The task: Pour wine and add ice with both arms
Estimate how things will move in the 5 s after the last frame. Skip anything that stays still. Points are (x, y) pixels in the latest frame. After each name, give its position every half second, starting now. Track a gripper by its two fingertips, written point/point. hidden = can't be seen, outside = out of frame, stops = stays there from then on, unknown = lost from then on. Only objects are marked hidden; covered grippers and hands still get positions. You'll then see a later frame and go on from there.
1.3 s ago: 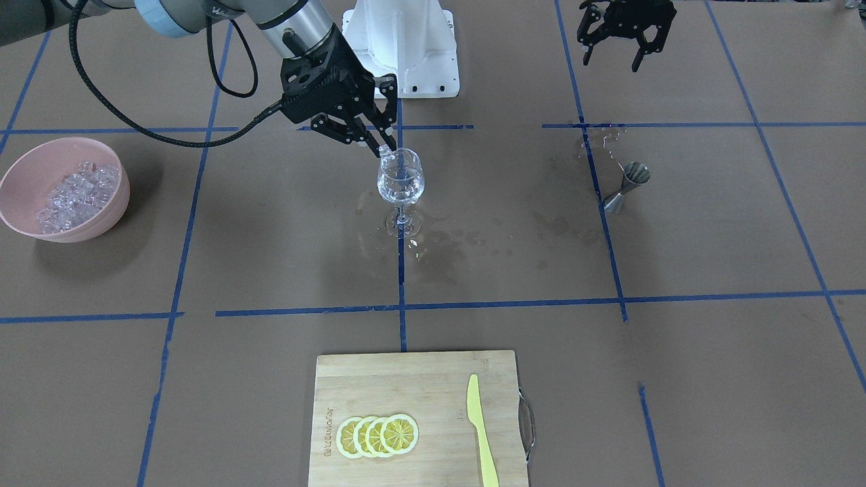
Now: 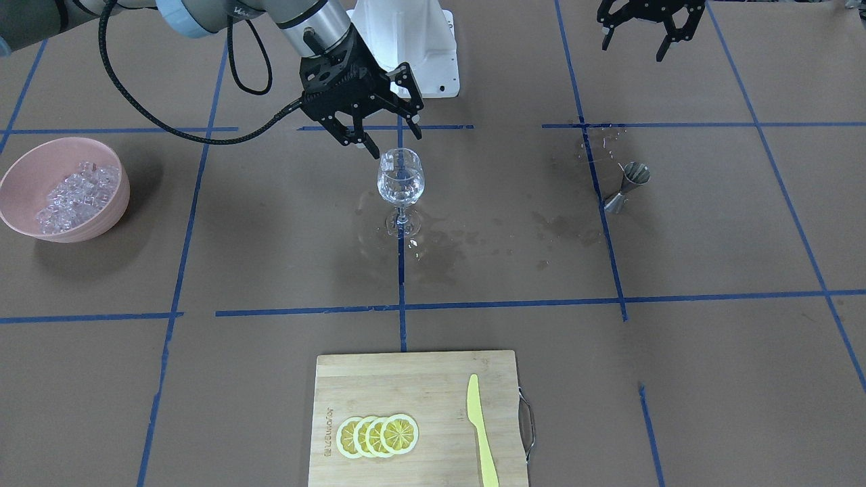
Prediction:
robot's left gripper: (656, 60)/(606, 49) (659, 58)/(609, 47) (689, 60)/(635, 47) (759, 76)/(697, 63) (838, 119)/(770, 107) outside/(825, 150) outside outside outside stops
robot's right gripper: (419, 138)/(383, 156) (425, 124)/(373, 150) (396, 114)/(340, 136) (317, 140)/(254, 151) (193, 183)/(120, 191) (54, 216)/outside outside outside outside outside outside

